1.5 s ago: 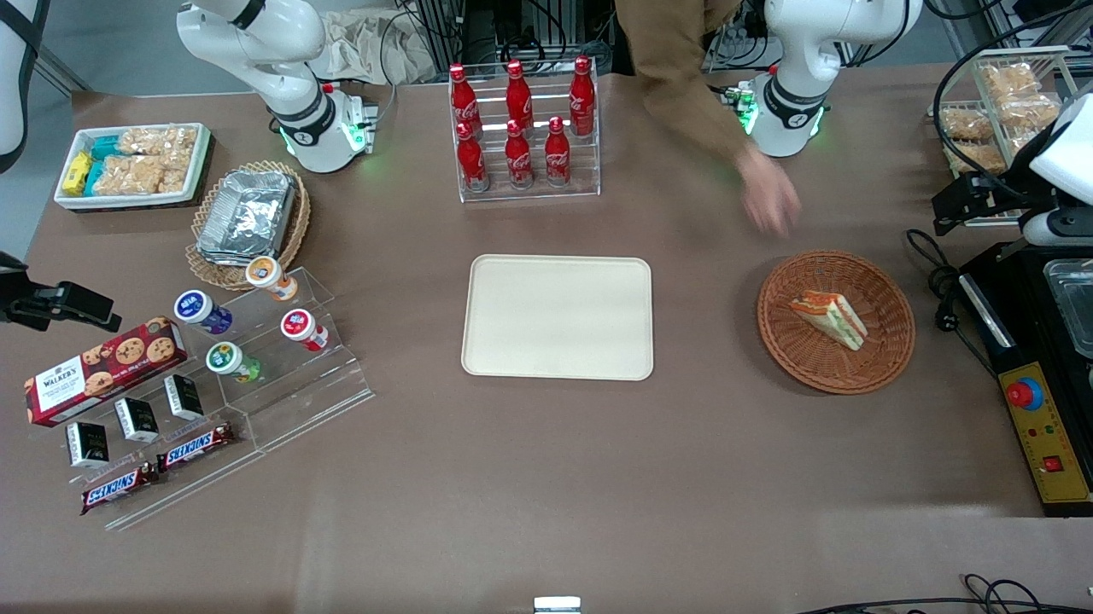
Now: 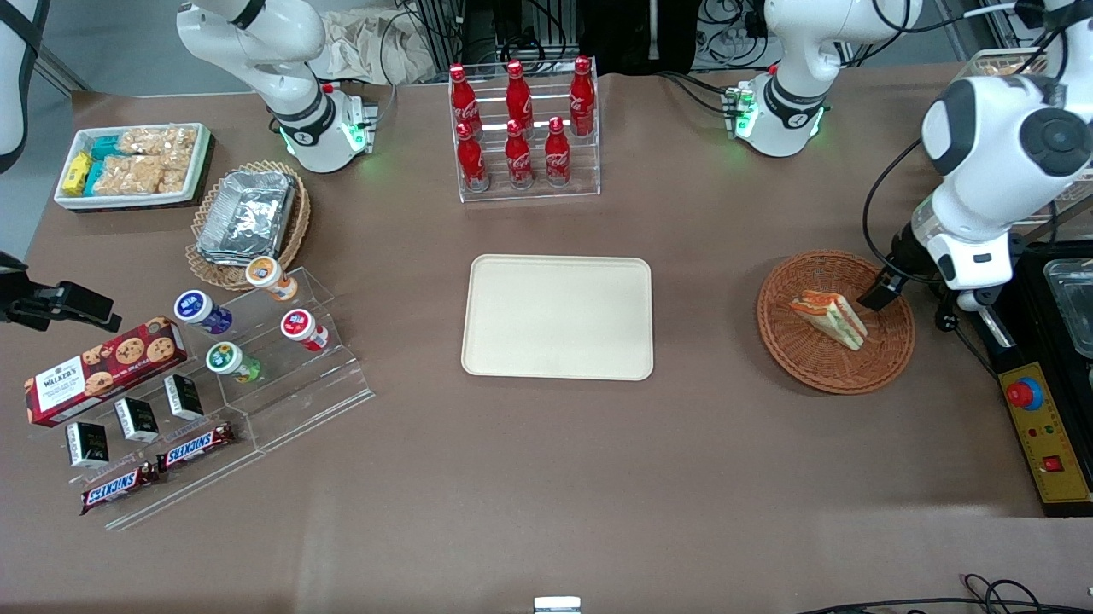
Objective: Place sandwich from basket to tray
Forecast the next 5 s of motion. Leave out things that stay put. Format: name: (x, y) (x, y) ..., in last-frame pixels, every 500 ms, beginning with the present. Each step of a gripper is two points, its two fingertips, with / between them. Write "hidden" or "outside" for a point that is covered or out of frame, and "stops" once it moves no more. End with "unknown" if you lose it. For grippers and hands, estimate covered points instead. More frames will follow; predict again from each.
wrapped triangular sandwich: (830, 317) (830, 317) (830, 317) (830, 317) (832, 316) (862, 288) (869, 236) (716, 256) (645, 289) (631, 305) (630, 307)
gripper: (867, 304)/(892, 264) (856, 320)/(869, 282) (843, 331)/(855, 294) (831, 328)/(842, 296) (827, 321)/(832, 308) (863, 281)/(870, 274) (857, 215)/(869, 211) (686, 215)/(699, 212) (616, 269)/(626, 268) (621, 288)/(631, 287) (611, 297)/(631, 296)

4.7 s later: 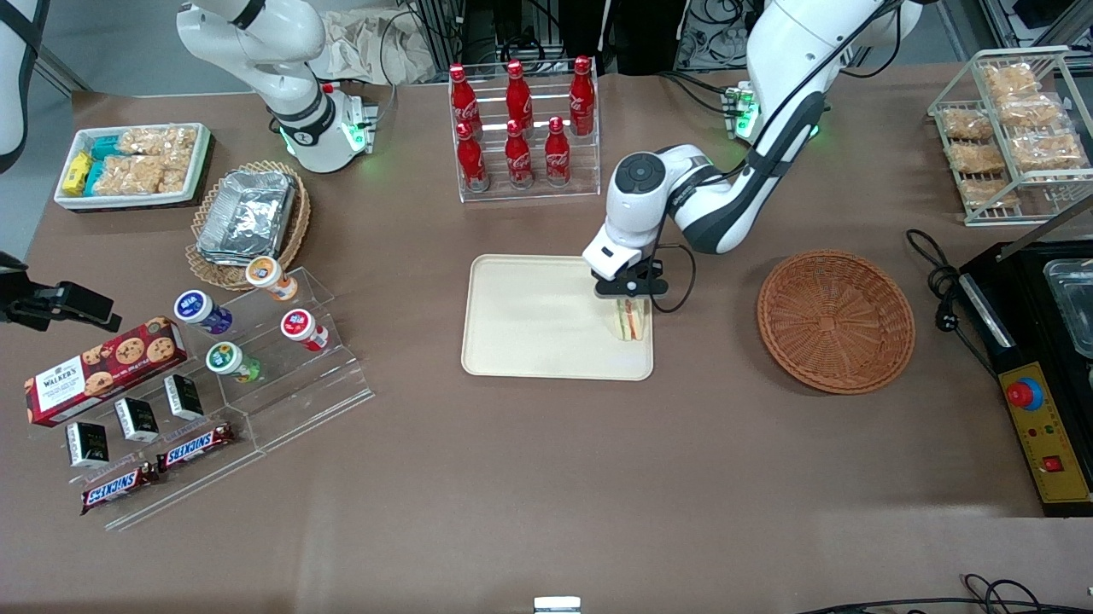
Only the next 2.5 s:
gripper: (618, 293)/(628, 293) (606, 298)/(639, 297) (602, 305)/(647, 302) (623, 288)/(677, 269) (764, 252)/(832, 232) unknown

